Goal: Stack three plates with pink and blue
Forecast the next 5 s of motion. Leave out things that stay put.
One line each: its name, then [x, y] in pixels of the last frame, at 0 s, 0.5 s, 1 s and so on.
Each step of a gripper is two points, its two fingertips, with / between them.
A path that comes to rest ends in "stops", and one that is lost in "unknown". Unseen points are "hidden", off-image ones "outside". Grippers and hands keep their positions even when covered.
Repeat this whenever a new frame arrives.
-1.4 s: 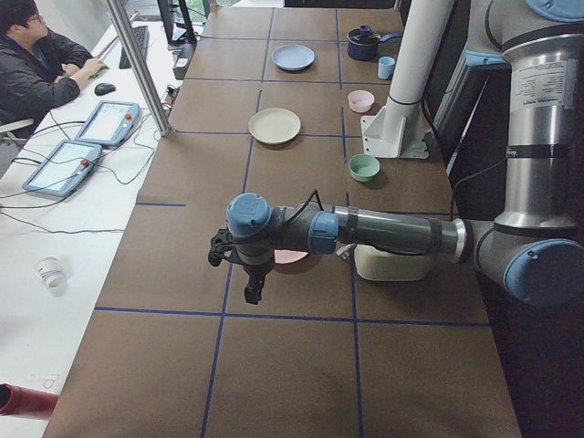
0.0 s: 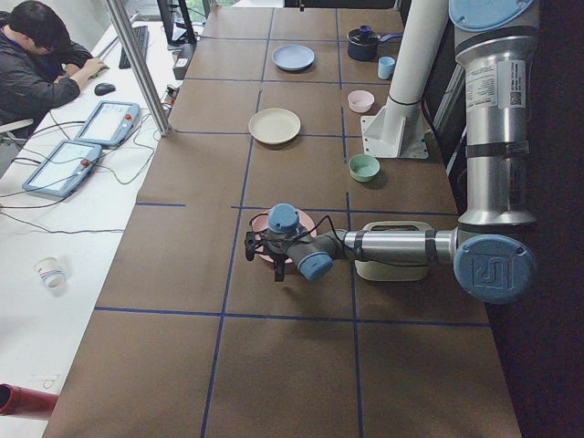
pink plate: [282, 235] [282, 231] [279, 207] [275, 170] [271, 132] [272, 125] stops
left gripper: [279, 281]/[279, 277] [282, 271]/[282, 266] [282, 240]/[282, 235] [279, 195]/[279, 191] [277, 151]/[277, 147] [274, 158]/[274, 155] [271, 178]/[271, 175] [270, 198]/[271, 195] [276, 240]/[277, 237] [285, 291]/[286, 288] [289, 316]/[290, 313]
right gripper: [302, 12]/[302, 10] [302, 12]/[302, 10] [302, 12]/[302, 10] [303, 12]/[303, 10] [303, 12]/[303, 10] [303, 12]/[303, 10] [303, 13]/[303, 11] [303, 13]/[303, 12] [303, 21]/[303, 19] [302, 31]/[302, 28] [299, 41]/[299, 38]

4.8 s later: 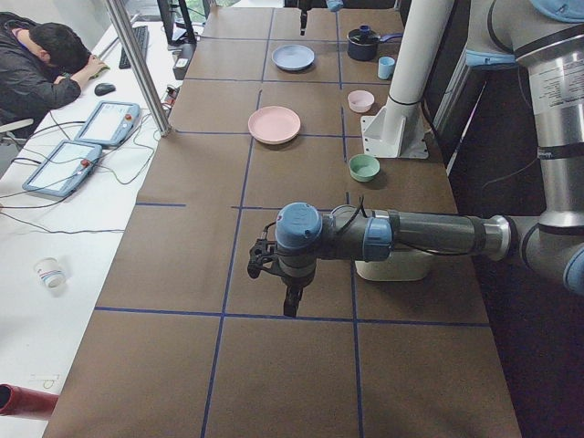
blue plate: [293, 57] [293, 57] [292, 58] [291, 61] [290, 64] [288, 82] [285, 100] [283, 117] [277, 120] stops
right gripper: [302, 36]/[302, 33] [297, 46]/[297, 43] [294, 50]/[294, 48] [292, 51]/[292, 48] [290, 53]/[290, 50] [290, 69]/[290, 66] [289, 86]/[289, 83] [288, 102]/[288, 99] [283, 98]/[283, 95] [281, 82]/[281, 79] [285, 42]/[285, 40]

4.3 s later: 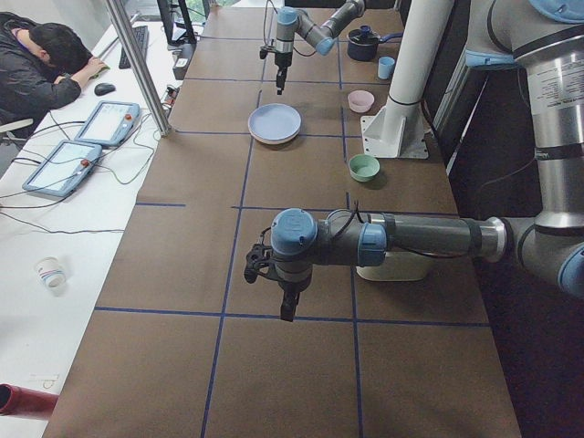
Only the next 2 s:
left gripper: [287, 320]/[287, 317] [289, 323]/[290, 319] [291, 326]/[292, 322] [296, 327]/[296, 323] [298, 328]/[298, 324]
right gripper: [279, 95]/[279, 92] [284, 55]/[284, 53] [289, 17]/[289, 15] [296, 14]/[296, 12] [300, 12]/[300, 10]

